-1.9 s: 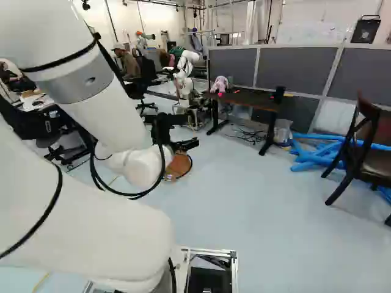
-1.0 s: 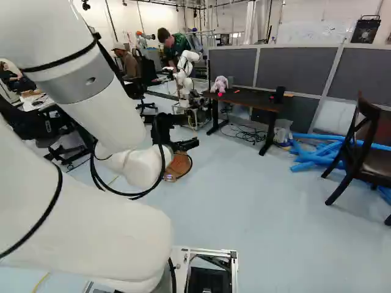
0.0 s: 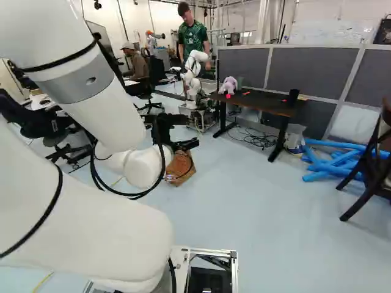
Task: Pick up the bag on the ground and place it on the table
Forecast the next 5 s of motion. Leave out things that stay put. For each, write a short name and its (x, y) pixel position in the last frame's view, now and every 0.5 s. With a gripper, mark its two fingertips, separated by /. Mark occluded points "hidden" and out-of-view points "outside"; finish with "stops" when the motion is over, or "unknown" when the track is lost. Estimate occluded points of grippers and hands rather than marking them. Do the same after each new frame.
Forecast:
brown paper bag: (180, 169) (181, 174) (182, 178) (185, 185) (188, 194) (186, 202) stops
black two-finger gripper: (199, 143)/(197, 139) (199, 143)/(197, 139) (199, 143)/(197, 139) (199, 143)/(197, 139) (199, 143)/(197, 139) (199, 142)/(196, 138) (198, 139)/(196, 135) (196, 141)/(195, 137) (196, 146)/(194, 143) (197, 153)/(196, 149) (195, 160)/(196, 156)

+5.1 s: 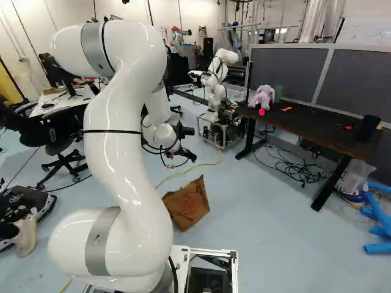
black two-finger gripper: (195, 161)/(195, 157) (191, 167)/(193, 162) (188, 172)/(190, 167) (185, 178)/(188, 173) (183, 185)/(186, 180) (183, 189)/(186, 184) (183, 192)/(186, 188) (184, 196)/(186, 191) (184, 199)/(187, 194) (184, 200)/(186, 195) (182, 197)/(184, 194)

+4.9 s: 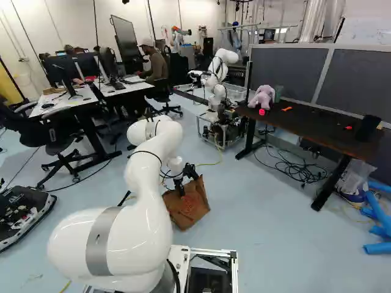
brown paper bag: (186, 204) (185, 202) (185, 199) (183, 197) (183, 198) (184, 200) (185, 201) (185, 201) (185, 199) (184, 195) (182, 193)
black two-finger gripper: (183, 198)/(185, 195) (180, 195)/(181, 193) (180, 195)/(181, 193) (179, 194)/(180, 193) (178, 195)/(180, 193) (178, 195)/(180, 194) (179, 196)/(180, 195) (180, 196)/(181, 195) (180, 195)/(181, 194) (179, 192)/(180, 191) (178, 189)/(179, 188)

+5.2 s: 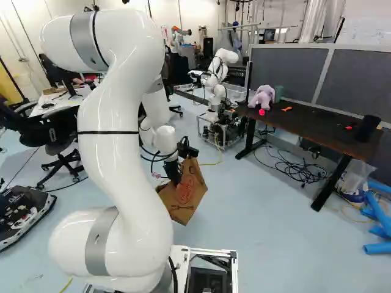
brown paper bag: (181, 192) (179, 190) (177, 187) (174, 183) (173, 177) (175, 168) (177, 161) (180, 155) (180, 150) (180, 147) (180, 144)
black two-finger gripper: (177, 189)/(178, 187) (175, 186)/(176, 184) (173, 182)/(175, 181) (171, 177)/(173, 176) (170, 171)/(171, 170) (172, 164)/(174, 163) (174, 157)/(176, 156) (177, 151)/(178, 150) (178, 144)/(179, 143) (178, 139)/(179, 137) (178, 134)/(180, 132)

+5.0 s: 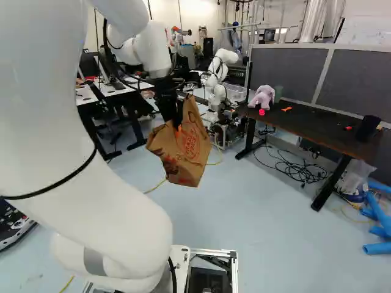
brown paper bag: (180, 144) (179, 141) (177, 138) stops
black two-finger gripper: (178, 134)/(180, 132) (177, 129)/(178, 127) (176, 125)/(177, 123) stops

